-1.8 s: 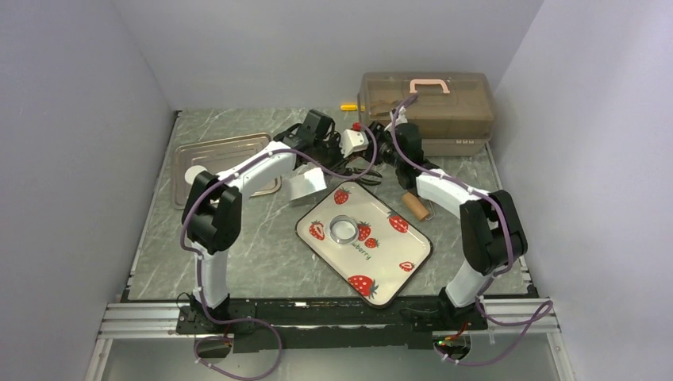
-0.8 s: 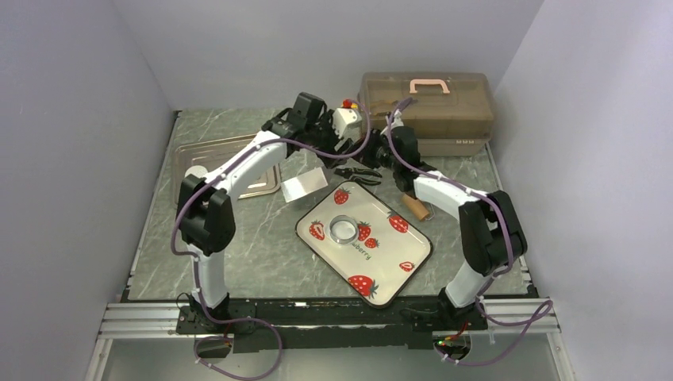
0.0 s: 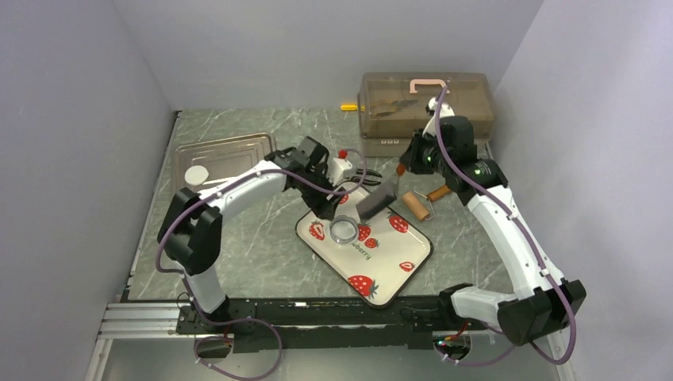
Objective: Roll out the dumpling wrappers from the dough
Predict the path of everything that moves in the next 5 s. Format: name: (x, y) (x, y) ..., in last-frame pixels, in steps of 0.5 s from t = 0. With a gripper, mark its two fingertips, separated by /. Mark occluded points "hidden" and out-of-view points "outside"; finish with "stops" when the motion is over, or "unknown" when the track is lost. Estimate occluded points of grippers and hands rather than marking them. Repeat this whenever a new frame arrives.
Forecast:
metal spatula with wooden handle: (384, 194) (392, 217) (383, 214) (375, 212) (369, 213) (391, 213) (374, 207) (387, 210) (400, 212) (403, 208) (397, 198)
robot's left gripper: (323, 204)/(333, 218) (332, 207)/(341, 220) (336, 213)/(339, 218) (334, 219)/(334, 219) (333, 219)/(333, 219) (333, 218)/(333, 218) (333, 217)/(333, 217) (332, 217)/(332, 217) (332, 215)/(332, 215) (335, 215)/(335, 215) (343, 213)/(344, 221)
robot's right gripper: (402, 159)/(406, 159) (415, 186)/(418, 186) (403, 185)/(407, 186) (390, 186)/(394, 187) (373, 180)/(378, 180) (399, 178)/(403, 177) (382, 178)/(386, 178) (379, 177)/(383, 177) (397, 171)/(402, 171) (411, 171)/(415, 171) (404, 163)/(408, 163)

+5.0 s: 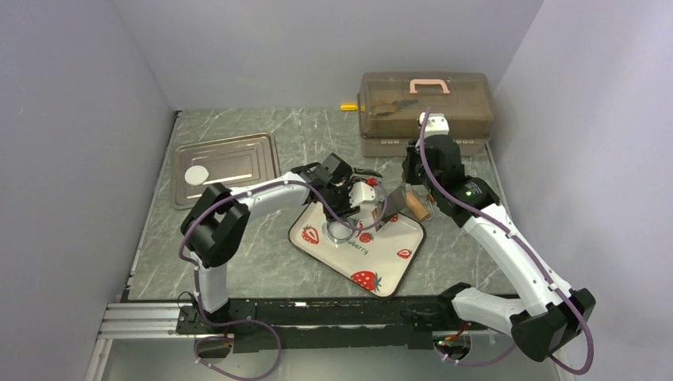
metal spatula with wooden handle: (396, 197) (392, 200) (383, 195) (373, 193) (369, 201) (379, 203) (385, 205) (369, 209) (372, 208) (378, 214) (381, 215)
robot's left gripper: (343, 210)/(345, 220) (326, 217)/(330, 226) (330, 224)/(330, 224) stops
robot's right gripper: (405, 163)/(410, 163) (402, 164)/(406, 164) (396, 161)/(400, 161) (380, 165)/(384, 165) (377, 175)/(381, 175) (383, 175)/(387, 175) (402, 171)/(407, 171) (377, 179)/(381, 179) (389, 174)/(393, 174) (393, 182)/(397, 182) (390, 181)/(394, 181)

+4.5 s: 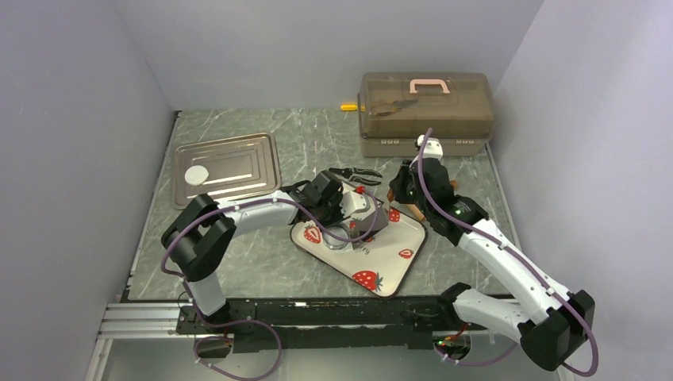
metal spatula with wooden handle: (379, 215) (381, 215) (384, 216) (392, 214) (395, 211) (385, 209) (379, 201) (375, 196) (380, 197) (400, 199) (406, 195)
strawberry-print tray: (359, 240) (359, 240) (359, 240) (359, 240) (359, 240) (359, 240) (359, 240) (360, 239) (362, 238) (375, 237) (379, 238)
white dough trimming: (340, 237) (340, 237) (340, 237) (340, 237) (341, 236) (347, 235) (355, 233) (360, 233) (365, 237) (381, 231) (386, 227)
robot's left gripper: (334, 223)/(334, 223) (334, 223)/(334, 223) (333, 222)/(333, 222) (333, 221)/(333, 221) (338, 212)/(339, 222) (320, 220)/(326, 231) (326, 227)/(326, 227) (338, 215)/(338, 215) (341, 216)/(341, 216) (344, 218)/(345, 221) (343, 211)/(347, 222)
robot's right gripper: (393, 182)/(397, 182) (389, 181)/(393, 181) (382, 176)/(386, 176) (413, 170)/(418, 169) (397, 169)/(401, 168) (388, 169)/(392, 168) (388, 163)/(392, 162) (384, 164)/(388, 164) (392, 166)/(396, 165) (415, 162)/(419, 162) (417, 155)/(421, 154)

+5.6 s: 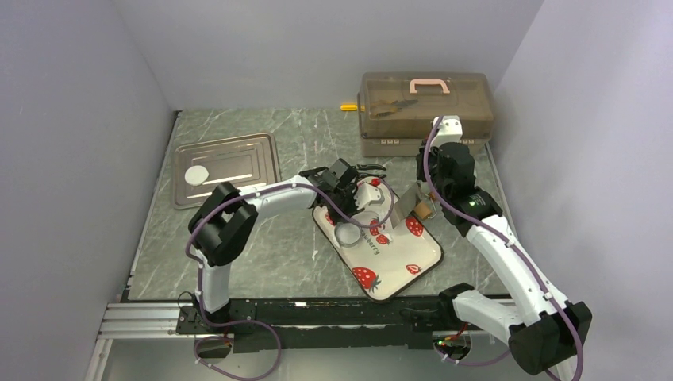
metal spatula with wooden handle: (409, 195) (412, 194) (410, 194) (404, 189) (399, 188) (391, 194) (385, 198) (393, 186) (392, 192) (405, 197) (401, 198)
robot's left gripper: (348, 222)/(348, 222) (363, 218)/(364, 228) (344, 224)/(351, 235) (349, 231)/(349, 231) (361, 227)/(360, 231) (357, 209)/(358, 222) (345, 231)/(345, 232) (354, 228)/(354, 228) stops
robot's right gripper: (420, 155)/(424, 155) (426, 153)/(431, 154) (425, 155)/(429, 155) (418, 153)/(422, 153) (409, 157)/(413, 157) (403, 162)/(407, 161) (393, 166)/(396, 165) (407, 153)/(411, 153) (398, 169)/(402, 169) (414, 167)/(418, 167) (408, 166)/(411, 165)

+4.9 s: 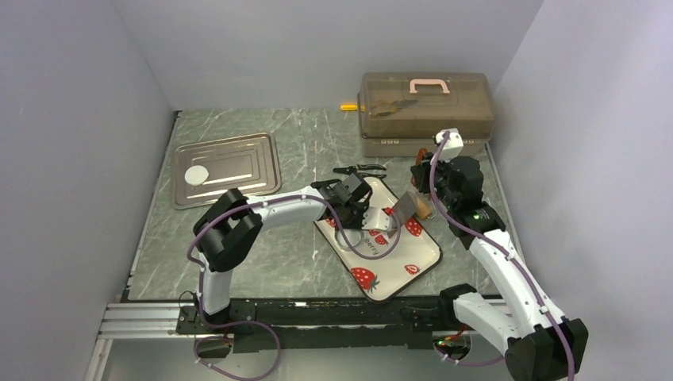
metal spatula with wooden handle: (406, 200) (385, 193) (392, 193) (395, 199) (389, 208) (394, 210) (399, 213) (381, 218) (371, 213) (397, 201) (401, 200)
metal ring cutter: (349, 237) (346, 236) (347, 235) (347, 234) (346, 234) (343, 229) (339, 222) stops
white dough trimming: (382, 220) (382, 220) (380, 222) (377, 227) (375, 231) (375, 233) (374, 236) (371, 237) (364, 233) (374, 231) (392, 231)
robot's left gripper: (352, 225)/(352, 225) (349, 224)/(349, 224) (347, 222)/(347, 222) (347, 222)/(347, 222) (347, 221)/(347, 221) (342, 218)/(342, 218) (335, 209)/(335, 209) stops
robot's right gripper: (413, 167)/(417, 166) (392, 165)/(396, 165) (398, 170)/(402, 170) (410, 169)/(414, 169) (407, 179)/(411, 179) (405, 180)/(409, 181) (421, 179)/(425, 179) (386, 181)/(390, 180) (387, 174)/(391, 174) (425, 163)/(428, 164) (422, 158)/(426, 159)

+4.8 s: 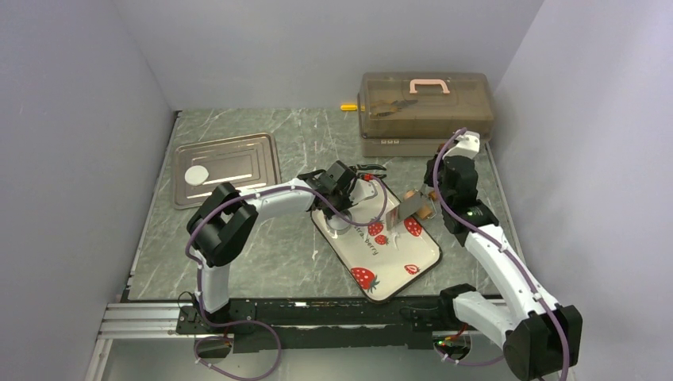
metal spatula with wooden handle: (412, 200) (375, 199) (381, 204) (415, 207) (386, 194) (392, 188) (399, 182) (400, 189) (404, 195) (389, 181) (387, 213)
white dough trimming: (393, 231) (390, 231) (395, 230) (415, 231) stops
robot's left gripper: (336, 210)/(336, 210) (327, 203)/(327, 203) (325, 202)/(325, 202) (325, 203)/(325, 203) (325, 203)/(325, 203) (325, 203)/(325, 203) (325, 203)/(325, 203) (326, 203)/(326, 203) (325, 202)/(327, 206) (333, 174)/(341, 199) (323, 187)/(332, 209)
robot's right gripper: (431, 161)/(435, 162) (386, 160)/(390, 160) (396, 166)/(400, 166) (417, 169)/(421, 168) (381, 162)/(385, 161) (416, 163)/(420, 163) (412, 146)/(416, 145) (402, 157)/(406, 156) (413, 154)/(418, 153) (417, 144)/(420, 145) (413, 181)/(416, 183)

